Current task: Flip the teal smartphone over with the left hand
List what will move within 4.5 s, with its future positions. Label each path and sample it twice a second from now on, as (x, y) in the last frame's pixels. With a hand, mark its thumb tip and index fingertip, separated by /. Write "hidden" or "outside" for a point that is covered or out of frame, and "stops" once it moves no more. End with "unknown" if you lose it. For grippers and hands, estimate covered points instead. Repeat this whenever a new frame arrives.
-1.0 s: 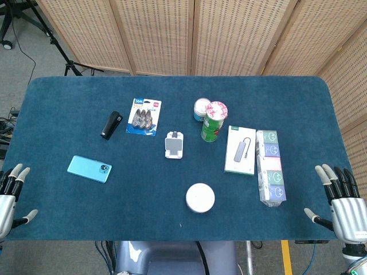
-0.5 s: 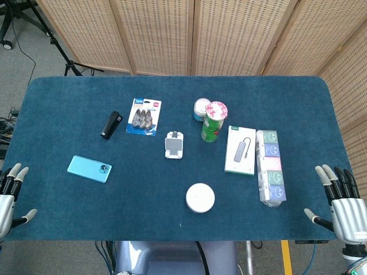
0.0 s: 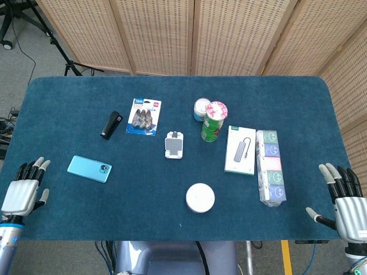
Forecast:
teal smartphone: (89, 169) (89, 169) (89, 169) (89, 169) (89, 169) (90, 169) (89, 168) (86, 167) (87, 165) (95, 160)
left robot hand: (47, 190)/(49, 161) (73, 181)/(78, 155) (87, 183)/(96, 158) (89, 181)/(98, 156) (89, 180)/(98, 155) (89, 179)/(97, 155) (88, 178)/(96, 158) (83, 176)/(93, 157) (85, 171)/(95, 152) (86, 161)/(97, 140)

